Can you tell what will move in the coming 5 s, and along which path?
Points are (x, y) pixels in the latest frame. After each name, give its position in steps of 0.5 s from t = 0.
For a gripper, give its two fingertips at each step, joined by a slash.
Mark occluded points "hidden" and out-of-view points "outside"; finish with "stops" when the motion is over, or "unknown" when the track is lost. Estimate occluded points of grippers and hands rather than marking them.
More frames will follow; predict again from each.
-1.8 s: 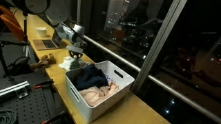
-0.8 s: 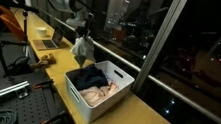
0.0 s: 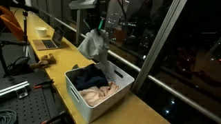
light grey cloth: (94, 46) (94, 56) (94, 66) (94, 76) stops
green and red plush toy: (75, 72) (73, 75) (70, 79) (68, 82) (68, 82) (68, 82) (68, 82) (68, 82) (67, 83) (66, 83) (70, 77)
gripper: (99, 35)/(96, 35) (103, 38)/(100, 37) (110, 39)/(99, 38) (99, 45)/(87, 44) (85, 49)/(73, 48) (80, 53)/(67, 52) (82, 61)/(70, 60) (82, 71)/(70, 70) (81, 76)/(69, 75) (78, 78)/(72, 78) (78, 71)/(76, 71)

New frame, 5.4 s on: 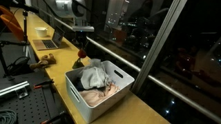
green and red plush toy: (79, 62) (93, 51) (100, 63) (106, 76) stops
gripper: (83, 52)/(81, 52) (98, 37)/(96, 38) (106, 41)/(100, 41) (96, 37)/(84, 39) (81, 41)/(70, 39) (65, 45)/(57, 40) (61, 49)/(53, 45) (60, 50)/(52, 46) (56, 58)/(48, 54) (57, 57)/(51, 54) (56, 56)/(53, 54)

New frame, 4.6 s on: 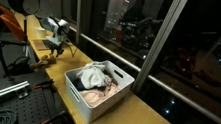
brown plush animal: (44, 62) (44, 62) (44, 62) (44, 62) (44, 63) (43, 62) (50, 58) (58, 50) (68, 39) (92, 37) (104, 60)
gripper: (57, 57)/(52, 54) (57, 56)/(53, 54) (59, 57)/(51, 53) (57, 59)/(49, 55) (54, 60)/(50, 58) (53, 59)/(52, 58) (60, 53)/(59, 52) (68, 44)/(67, 44) (80, 32)/(79, 32) (106, 25)/(104, 25) (122, 28)/(118, 27)

